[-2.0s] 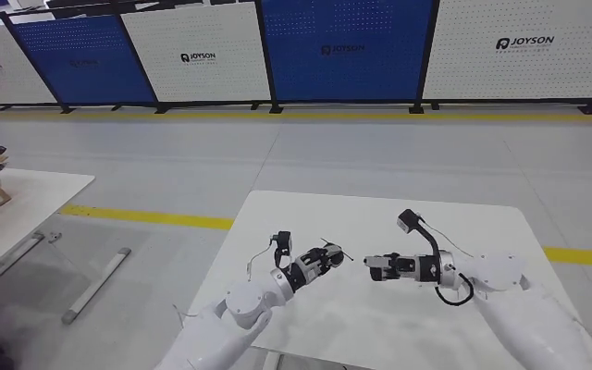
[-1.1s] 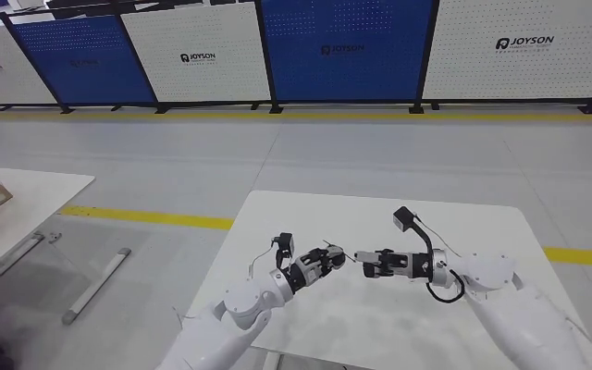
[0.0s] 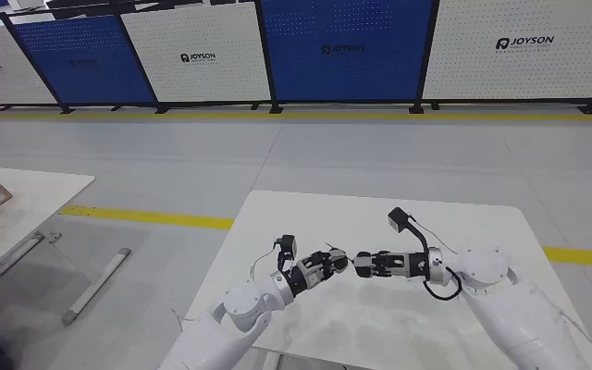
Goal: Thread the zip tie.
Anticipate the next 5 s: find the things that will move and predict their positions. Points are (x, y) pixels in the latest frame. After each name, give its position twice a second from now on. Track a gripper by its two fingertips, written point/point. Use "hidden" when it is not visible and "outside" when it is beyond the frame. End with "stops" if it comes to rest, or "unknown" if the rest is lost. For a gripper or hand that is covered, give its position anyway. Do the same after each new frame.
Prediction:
robot's left gripper: (345, 251)/(345, 251) (344, 252)/(344, 251) (344, 253)/(344, 252) (341, 261)/(343, 244) (339, 272)/(343, 243) (339, 265)/(339, 232) (341, 268)/(340, 241) (348, 261)/(348, 255) (349, 259)/(349, 256) (351, 260)/(351, 260) (342, 253)/(342, 253)
robot's right gripper: (351, 261)/(353, 264) (350, 261)/(351, 262) (351, 262)/(351, 262) (354, 263)/(354, 263) (354, 266)/(354, 266) (357, 268)/(357, 268) (357, 268)/(357, 268) (357, 268)/(357, 268) (357, 268)/(357, 268) (356, 268)/(357, 268) (379, 261)/(383, 269)

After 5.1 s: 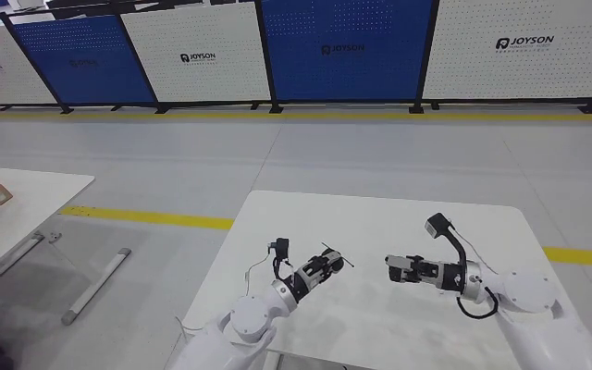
black zip tie: (339, 254) (336, 250) (334, 246) (333, 241) (332, 237) (331, 232) (328, 224) (322, 211) (322, 209) (324, 210) (325, 215)
robot's left gripper: (340, 252)/(340, 252) (339, 252)/(340, 251) (339, 255)/(339, 255) (335, 225)/(335, 224) (337, 224)/(337, 224) (331, 220)/(331, 219) (332, 227)/(332, 227) (326, 205)/(326, 205) (327, 234)/(327, 234) (330, 226)/(330, 226) (326, 212)/(326, 211)
robot's right gripper: (386, 259)/(388, 268) (388, 259)/(388, 268) (388, 259)/(388, 268) (388, 259)/(388, 268) (388, 259)/(388, 268) (427, 235)/(414, 250) (462, 233)/(439, 249) stops

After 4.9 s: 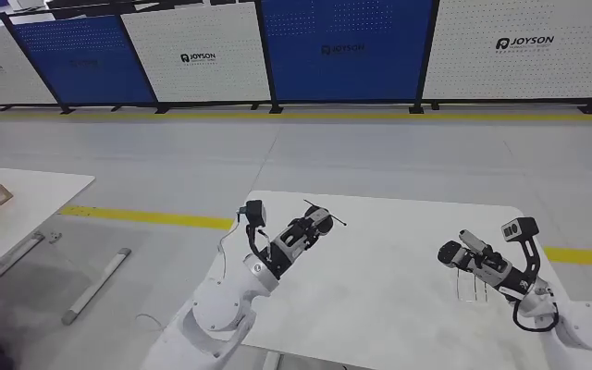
black zip tie: (326, 211) (323, 231) (317, 198) (323, 211) (328, 224) stops
robot's left gripper: (327, 209)/(327, 209) (325, 229)/(325, 228) (320, 196)/(320, 196) (326, 210)/(327, 209) (332, 224)/(332, 224) stops
robot's right gripper: (462, 233)/(439, 249) (462, 233)/(439, 249) (462, 233)/(439, 249) (462, 233)/(439, 249) (462, 233)/(439, 249) (459, 238)/(455, 257) (457, 233)/(480, 257) (457, 241)/(510, 256) (452, 240)/(505, 255) (453, 259)/(506, 270) (452, 265)/(504, 276)

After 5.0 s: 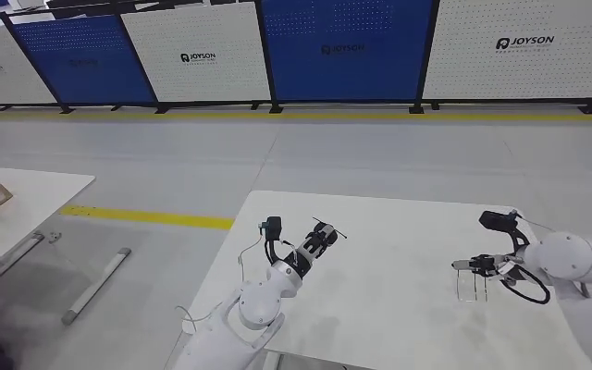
robot's right gripper: (452, 265)/(504, 276) (457, 276)/(506, 279) (455, 275)/(504, 277) (452, 275)/(503, 279) (459, 277)/(499, 281) (465, 277)/(494, 282) (460, 278)/(488, 283) (461, 277)/(485, 282) (459, 276)/(483, 280) (461, 267)/(485, 272) (453, 265)/(503, 274)

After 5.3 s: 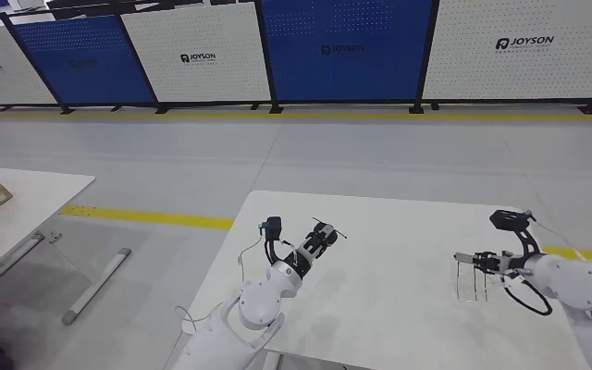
robot's right gripper: (454, 257)/(502, 263) (436, 264)/(480, 264) (463, 262)/(517, 267) (457, 268)/(507, 267) (454, 269)/(502, 268) (453, 272)/(497, 270) (463, 277)/(485, 278) (463, 278)/(481, 280) (462, 278)/(478, 280) (467, 278)/(473, 279) (469, 276)/(469, 277)

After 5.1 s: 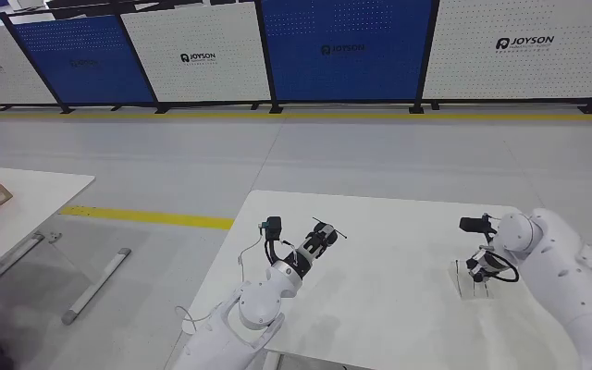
black zip tie: (329, 227) (329, 227) (329, 227) (329, 227) (329, 226) (333, 230) (341, 241) (349, 245) (357, 247) stops
black zip tie: (474, 277) (480, 278) (486, 279) (498, 269) (509, 256) (504, 261) (491, 263) (467, 266) (440, 269) (423, 265) (408, 260)
robot's left gripper: (332, 224)/(332, 224) (332, 224)/(332, 224) (332, 224)/(332, 224) (332, 224)/(332, 224) (332, 224)/(332, 224) (339, 239)/(339, 238) (343, 238)/(343, 238) (352, 244)/(352, 244) (360, 246)/(360, 246) stops
robot's right gripper: (469, 275)/(470, 275) (470, 275)/(471, 275) (484, 276)/(485, 276) (484, 273)/(484, 273) (503, 253)/(503, 253) (503, 253)/(503, 253) (500, 249)/(501, 249) (453, 261)/(453, 261) (434, 262)/(434, 262) (431, 259)/(431, 259) (403, 251)/(403, 251)

